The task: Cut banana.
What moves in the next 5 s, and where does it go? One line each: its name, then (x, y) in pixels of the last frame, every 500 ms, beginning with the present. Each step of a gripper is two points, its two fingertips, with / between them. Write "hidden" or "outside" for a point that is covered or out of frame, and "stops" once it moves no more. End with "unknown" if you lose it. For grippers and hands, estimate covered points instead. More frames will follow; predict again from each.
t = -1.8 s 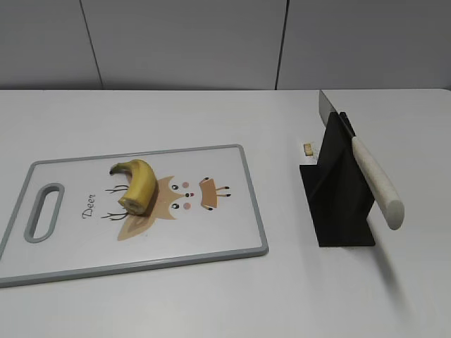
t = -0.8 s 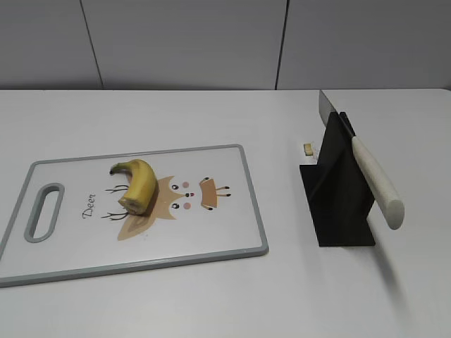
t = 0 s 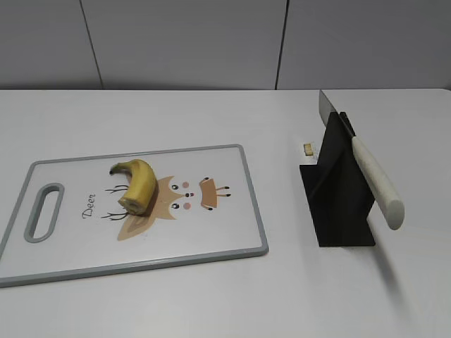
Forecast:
robot's right gripper: outside outside outside outside outside (428, 95)/outside (355, 146)/(400, 142) (357, 172)/(400, 167) (365, 201)/(408, 195) (364, 211)/(397, 207) (362, 212)/(388, 211)

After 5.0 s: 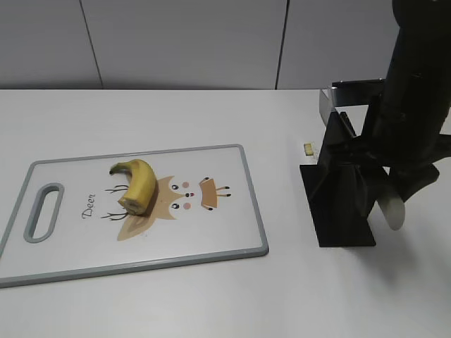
white-handled knife: (360, 158) (358, 153) (360, 147) (372, 120) (373, 78) (339, 51) (289, 48) (238, 62) (188, 81) (165, 85) (161, 87)
robot's left gripper: outside outside outside outside outside outside outside outside (15, 58)/(21, 102) (62, 66)/(59, 107) (67, 76)/(66, 103)
robot's right gripper: (362, 212)/(388, 211) (369, 213)/(385, 212) (367, 193)/(383, 193) (390, 155)/(407, 154) (391, 95)/(409, 94) (376, 79)/(390, 75) (349, 54)/(358, 45) (305, 75)/(310, 66) (263, 92)/(264, 82) (240, 96)/(239, 86) (236, 95)/(235, 85)

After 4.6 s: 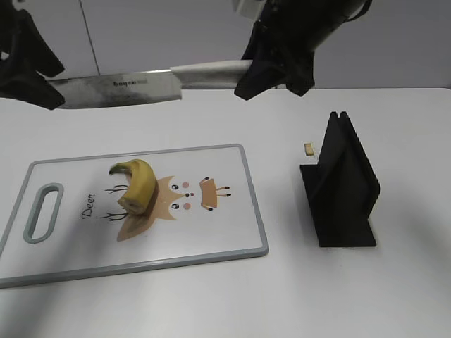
white-handled knife: (162, 85) (160, 87) (163, 100) (171, 130) (169, 155) (168, 163) (168, 172) (168, 177) (169, 180) (170, 183) (171, 187)
robot's left gripper: (63, 67)/(60, 108) (68, 80)/(67, 102) (71, 108)/(71, 109) (88, 144)/(88, 144) (90, 167)/(90, 168) (90, 175)/(90, 176) (91, 183)/(91, 184) (92, 186)/(92, 186) (93, 185)/(93, 185) (96, 192)/(96, 193) (100, 203)/(100, 203)
robot's right gripper: (238, 94)/(237, 85) (236, 96)/(235, 87) (234, 112)/(234, 103) (243, 138)/(243, 130) (243, 163)/(243, 156) (240, 173)/(240, 165) (240, 180)/(240, 172) (240, 187)/(241, 179) (242, 196)/(242, 188) (242, 199)/(242, 191) (240, 207)/(240, 199)

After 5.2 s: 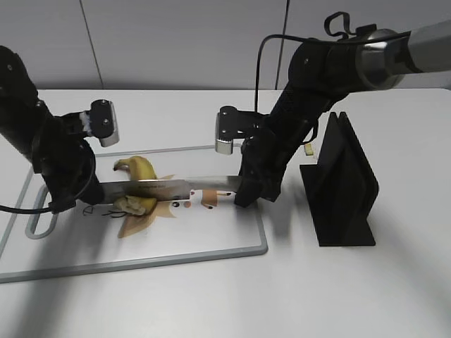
white-handled knife: (172, 189) (172, 190) (170, 185) (168, 160) (166, 124) (173, 114) (175, 96) (171, 95) (175, 96) (199, 74) (247, 49)
robot's left gripper: (100, 204)/(100, 204) (100, 199)/(100, 200) (94, 197)/(94, 197) (85, 170)/(85, 171) (68, 137)/(68, 137) (66, 111)/(66, 127) (62, 60)/(71, 103) (62, 68)/(69, 110) (47, 66)/(51, 113) (10, 22)/(24, 73) outside
robot's right gripper: (240, 207)/(240, 199) (240, 207)/(240, 199) (242, 200)/(241, 192) (241, 172)/(241, 164) (249, 140)/(248, 131) (254, 132)/(251, 123) (253, 124)/(251, 114) (247, 115)/(246, 106) (243, 101)/(244, 92) (271, 94)/(273, 86) (296, 63)/(303, 57)

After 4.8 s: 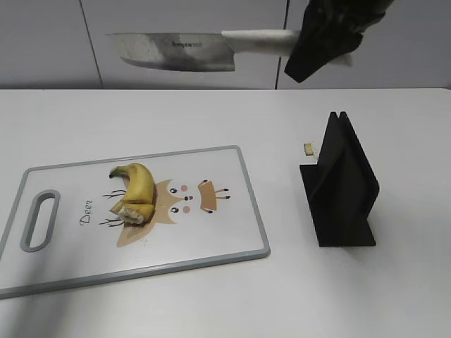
white-handled knife: (220, 50) (288, 47) (345, 50) (379, 63) (379, 88) (379, 114) (375, 136) (370, 154) (368, 170) (369, 177) (369, 177)
robot's right gripper: (291, 74)/(296, 67) (331, 81)/(342, 76) (373, 90)/(389, 89) (408, 112)/(425, 113) (409, 141)/(426, 143) (395, 160)/(412, 162) (380, 174)/(396, 176) (377, 197)/(394, 198) (360, 203)/(395, 208) (345, 173)/(399, 174) (433, 88)/outside

